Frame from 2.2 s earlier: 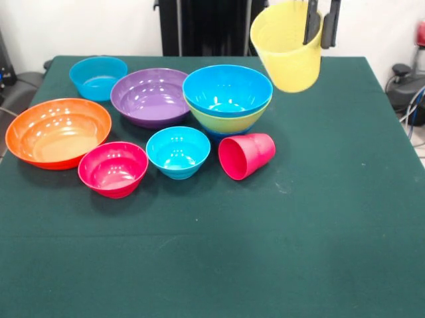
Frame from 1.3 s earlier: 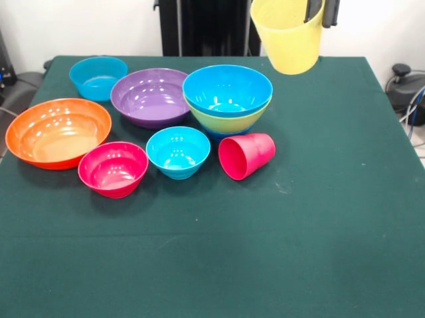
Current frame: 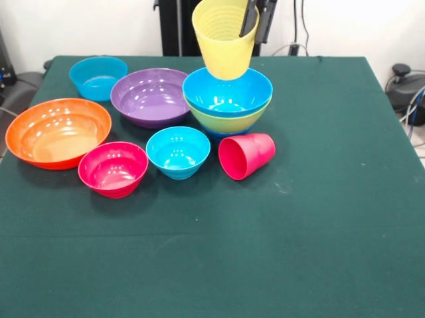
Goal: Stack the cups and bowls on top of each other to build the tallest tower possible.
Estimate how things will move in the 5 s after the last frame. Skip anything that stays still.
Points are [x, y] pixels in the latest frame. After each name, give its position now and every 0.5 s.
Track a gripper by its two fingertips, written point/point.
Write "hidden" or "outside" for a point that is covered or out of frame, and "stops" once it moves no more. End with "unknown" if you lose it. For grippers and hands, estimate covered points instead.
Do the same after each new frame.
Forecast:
yellow plastic cup: [225, 36] [222, 44] [215, 51] [210, 56] [205, 63] [211, 66] [221, 66] [232, 68] [227, 78] [222, 86] [220, 83]
gripper: [256, 39]/[256, 39] [251, 52]/[251, 52] [242, 61]/[242, 61] [234, 67]/[234, 67] [229, 75]/[229, 75] [236, 77]/[236, 77] [245, 76]/[245, 76] [256, 78]/[256, 78] [251, 89]/[251, 89] [245, 97]/[245, 97] [243, 95]/[243, 95]

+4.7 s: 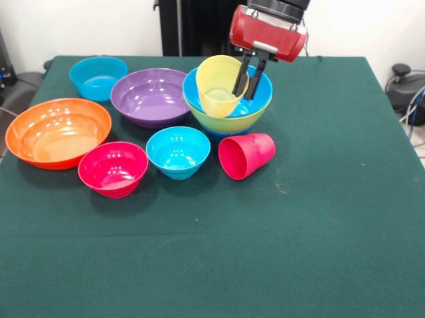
yellow plastic cup: [221, 86] [218, 81] [222, 63] [256, 63] [272, 70] [252, 76] [234, 66] [222, 49] [232, 56] [238, 64] [231, 69]
gripper: [245, 97]/[245, 97] [242, 91]/[242, 91] [244, 69]/[244, 69] [290, 66]/[290, 66] [303, 69]/[303, 69] [280, 76]/[280, 76] [264, 63]/[264, 63] [252, 38]/[252, 38] [267, 48]/[267, 48] [271, 57]/[271, 57] [262, 64]/[262, 64]

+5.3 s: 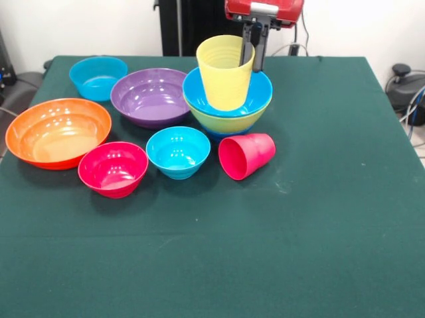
yellow plastic cup: [225, 72] [219, 72] [219, 73] [222, 72] [217, 68] [216, 66] [220, 70] [223, 75] [221, 78] stops
gripper: [254, 67]/[254, 67] [247, 68]/[247, 68] [248, 68]/[248, 68] [251, 66]/[251, 66] [244, 63]/[244, 63] [241, 61]/[241, 61] [249, 66]/[249, 66] [250, 71]/[250, 71] [247, 74]/[247, 74] stops

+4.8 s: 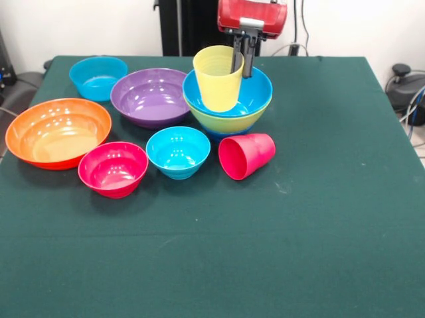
yellow plastic cup: [218, 77] [223, 79] [225, 82] [227, 82] [232, 81] [231, 82] [230, 84] [229, 84] [228, 83] [234, 92] [232, 93]
gripper: [244, 74]/[244, 74] [248, 74]/[248, 74] [251, 78]/[251, 78] [251, 78]/[251, 78] [257, 78]/[257, 78] [254, 78]/[254, 78] [255, 80]/[255, 80] [253, 79]/[253, 79] [252, 79]/[252, 79] [260, 80]/[236, 78] [256, 80]/[231, 78]

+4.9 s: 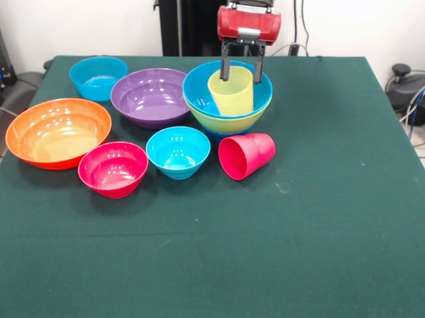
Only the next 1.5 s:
gripper: [256, 80]/[231, 78] [256, 80]/[232, 77] [244, 78]/[244, 78] [247, 75]/[247, 75]

